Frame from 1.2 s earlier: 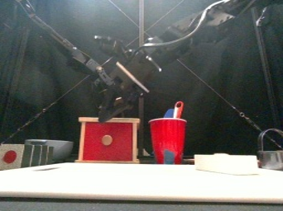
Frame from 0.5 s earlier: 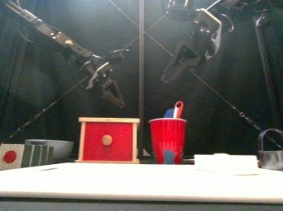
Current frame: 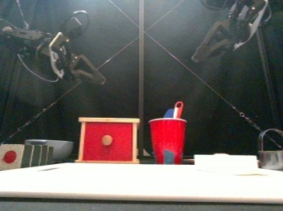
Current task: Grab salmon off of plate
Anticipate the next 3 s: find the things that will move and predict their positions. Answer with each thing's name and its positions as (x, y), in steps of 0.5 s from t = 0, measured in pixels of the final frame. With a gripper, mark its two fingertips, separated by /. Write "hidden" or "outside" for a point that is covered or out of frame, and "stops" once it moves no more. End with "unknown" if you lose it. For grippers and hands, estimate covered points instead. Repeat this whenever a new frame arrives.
left gripper: (104, 82)/(103, 84) (100, 79)/(98, 80) stops
right gripper: (193, 59)/(196, 61) (203, 60)/(207, 63) (210, 78)/(213, 80) (215, 107)/(225, 110) (218, 138)/(238, 142) (219, 155)/(236, 157) (218, 161)/(237, 162)

